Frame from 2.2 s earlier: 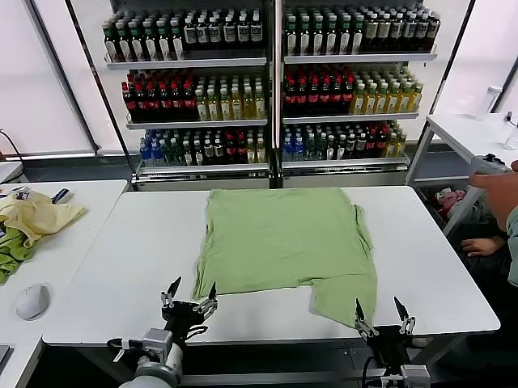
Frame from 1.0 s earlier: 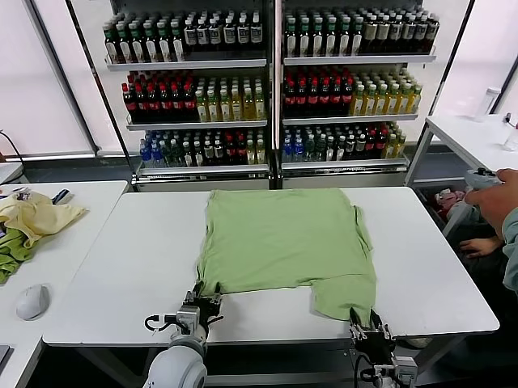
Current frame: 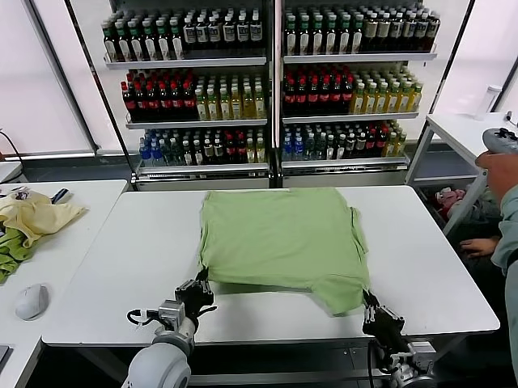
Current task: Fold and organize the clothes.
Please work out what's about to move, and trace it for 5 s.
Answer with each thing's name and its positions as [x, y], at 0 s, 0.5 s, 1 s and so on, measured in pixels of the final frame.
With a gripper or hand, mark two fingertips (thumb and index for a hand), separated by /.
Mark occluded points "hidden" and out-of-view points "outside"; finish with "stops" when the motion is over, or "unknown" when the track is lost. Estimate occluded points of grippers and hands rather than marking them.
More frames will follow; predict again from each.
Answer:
green polo shirt: [285, 241] [283, 231] [281, 225] [280, 224] [279, 223] [279, 223] [280, 224] [281, 227] [284, 235] [285, 253] [283, 269]
gray handheld controller: [503, 142] [489, 140] [478, 139] [477, 140] [476, 144] [469, 149] [468, 148] [477, 151] [492, 158] [504, 171] [501, 164]
human hand (operator) on the right: [516, 146]/[475, 162] [502, 138]/[461, 157] [490, 134]/[451, 154] [491, 136]/[451, 153] [491, 139]/[453, 155] [481, 142]/[449, 162] [479, 141]/[449, 163] [489, 144]/[456, 167] [506, 152]/[468, 175] [516, 170]/[483, 189] [513, 161]/[478, 179]
robot's left gripper: [205, 271]/[207, 272] [209, 254]/[211, 254] [211, 241]/[213, 241] [208, 236]/[210, 236] [194, 234]/[212, 239] [190, 244]/[218, 250] [203, 245]/[217, 248] [207, 249]/[209, 249] [202, 259]/[203, 259] [194, 284]/[196, 284] [187, 305]/[190, 306]
robot's right gripper: [368, 282]/[365, 282] [372, 247]/[369, 248] [366, 224]/[363, 225] [352, 219]/[347, 220] [367, 229]/[345, 233] [372, 243]/[344, 245] [359, 250]/[348, 250] [358, 257]/[355, 257] [362, 274]/[359, 274] [365, 300]/[361, 300] [375, 303]/[363, 307]

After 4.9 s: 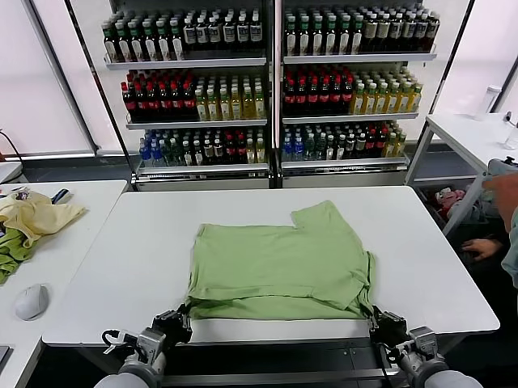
green polo shirt: [283, 268] [284, 269] [284, 269] [284, 269] [284, 269] [283, 269] [279, 268] [277, 267] stops
gray handheld controller: [505, 170] [483, 141] [462, 127] [455, 133] [452, 136] [446, 146] [441, 151] [445, 146] [457, 132] [472, 122] [490, 128]
human hand (operator) on the right: [516, 168]/[483, 185] [499, 131]/[459, 155] [474, 117]/[439, 142] [465, 123]/[434, 145] [462, 124]/[434, 148] [456, 134]/[432, 159] [451, 139]/[428, 166] [455, 135]/[431, 161] [467, 123]/[439, 149] [482, 112]/[449, 141] [504, 120]/[467, 148]
robot's left gripper: [188, 304]/[190, 304] [174, 292]/[191, 297] [162, 253]/[193, 259] [176, 234]/[204, 238] [194, 225]/[220, 228] [199, 231]/[224, 234] [205, 237]/[218, 239] [209, 242]/[211, 242] [206, 239]/[208, 239] [202, 226]/[204, 226] [198, 224]/[200, 225]
robot's right gripper: [372, 307]/[364, 309] [386, 274]/[359, 280] [384, 239]/[353, 241] [364, 219]/[337, 220] [356, 208]/[331, 208] [344, 215]/[320, 215] [336, 222]/[320, 222] [327, 225]/[323, 225] [329, 218]/[327, 218] [332, 209]/[330, 209] [339, 209]/[336, 210]

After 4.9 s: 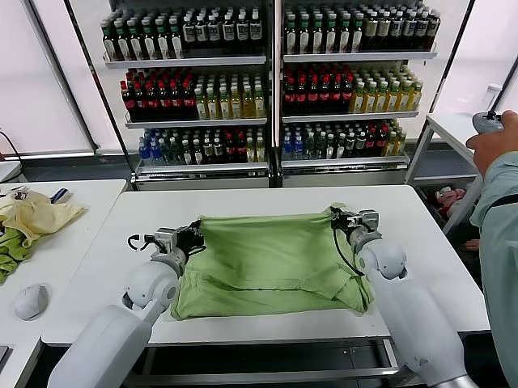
green polo shirt: [273, 265] [275, 274] [274, 281] [272, 282] [271, 283] [265, 283] [256, 282] [218, 281] [202, 279] [212, 279] [223, 278]
gray handheld controller: [490, 124] [494, 147] [497, 158] [486, 167] [467, 180] [454, 181] [444, 173] [451, 146] [481, 133] [501, 136] [508, 138]
human hand (operator) on the right: [503, 115]/[466, 144] [509, 139]/[470, 165] [514, 149]/[473, 173] [498, 156]/[464, 180] [468, 167]/[446, 194] [451, 167]/[433, 195] [442, 157]/[421, 188] [454, 129]/[426, 163] [483, 119]/[461, 154] [501, 126]/[487, 157] [510, 130]/[498, 157]
robot's left gripper: [198, 223]/[200, 224] [197, 239]/[199, 239] [197, 267]/[199, 267] [184, 273]/[202, 277] [163, 274]/[194, 273] [172, 285]/[194, 283] [176, 286]/[181, 285] [138, 280]/[141, 279] [107, 254]/[110, 253] [168, 249]/[170, 248] [223, 255]/[226, 255]
robot's right gripper: [337, 209]/[335, 209] [343, 222]/[341, 222] [345, 246]/[341, 247] [356, 252]/[335, 257] [365, 256]/[335, 261] [368, 255]/[337, 260] [367, 251]/[336, 257] [364, 245]/[332, 252] [363, 243]/[332, 250] stops

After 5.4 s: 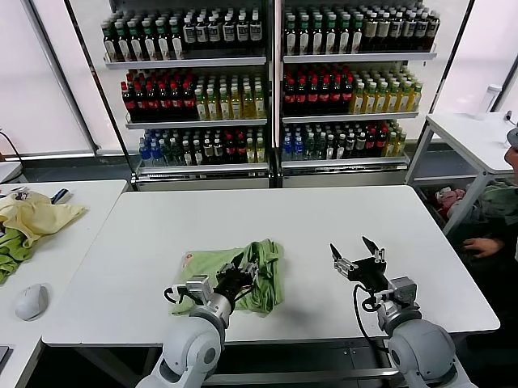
green polo shirt: [231, 278] [231, 278] [231, 278] [231, 278] [231, 277] [228, 276] [165, 265] [147, 262] [169, 264] [196, 264] [214, 266]
gray handheld controller: [514, 139] [469, 152] [453, 173] [460, 174] [466, 176] [455, 170] [452, 125] [468, 114] [495, 132] [512, 143] [496, 153]
human hand (operator) on the right: [516, 133]/[506, 157] [470, 142]/[450, 162] [450, 162]/[435, 185] [445, 166]/[438, 190] [440, 170]/[442, 195] [420, 170]/[435, 184] [428, 117]/[427, 142] [457, 104]/[444, 133] [495, 126]/[477, 151] [516, 139]/[498, 161] [507, 141]/[472, 162]
robot's left gripper: [241, 257]/[254, 256] [221, 254]/[251, 252] [177, 261]/[208, 258] [172, 275]/[199, 271] [184, 276]/[193, 274] [191, 269]/[193, 268] [155, 256]/[156, 255] [84, 221]/[86, 220] [164, 239]/[166, 238] [233, 249]/[236, 249] [245, 249]/[263, 251]
robot's right gripper: [366, 241]/[334, 248] [366, 240]/[334, 247] [368, 241]/[336, 248] [370, 240]/[338, 247] [371, 241]/[338, 247] [373, 240]/[340, 246] [370, 237]/[337, 243] [367, 234]/[335, 240] [370, 233]/[337, 239] [375, 230]/[342, 236] [364, 232]/[331, 237]

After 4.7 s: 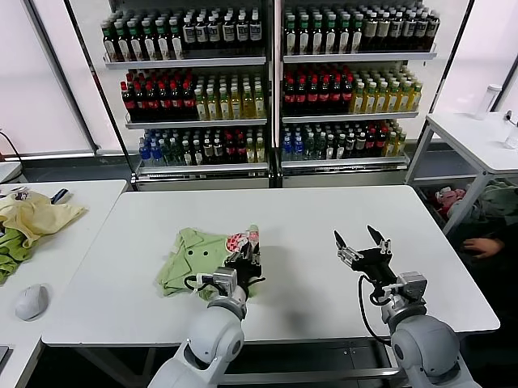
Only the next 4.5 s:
green polo shirt: [210, 264] [217, 268] [217, 268] [225, 265] [236, 263] [265, 258] [293, 253] [304, 251] stops
gray handheld controller: hidden [496, 153] [495, 158] [497, 156] [500, 154] [505, 150] [510, 146] [512, 144] stops
human hand (operator) on the right: outside [507, 141]/[472, 162] [505, 148]/[469, 167] [508, 147]/[473, 166] [510, 145]/[477, 164] [513, 143]/[484, 162] [516, 141]/[492, 160] [516, 141]/[497, 160] [516, 142]/[499, 160] [516, 143]/[501, 161]
robot's left gripper: [245, 248]/[251, 248] [227, 254]/[253, 256] [169, 267]/[204, 264] [155, 272]/[190, 268] [155, 272]/[190, 267] [163, 268]/[198, 265] [167, 269]/[202, 267] [175, 267]/[210, 268] [178, 267]/[213, 270] [182, 268]/[217, 272]
robot's right gripper: [372, 230]/[339, 235] [348, 237]/[317, 241] [294, 251]/[266, 253] [265, 261]/[243, 263] [281, 248]/[275, 249] [344, 232]/[338, 233] [392, 225]/[367, 228] [401, 246]/[365, 249] [401, 255]/[363, 257] [399, 257]/[360, 259]

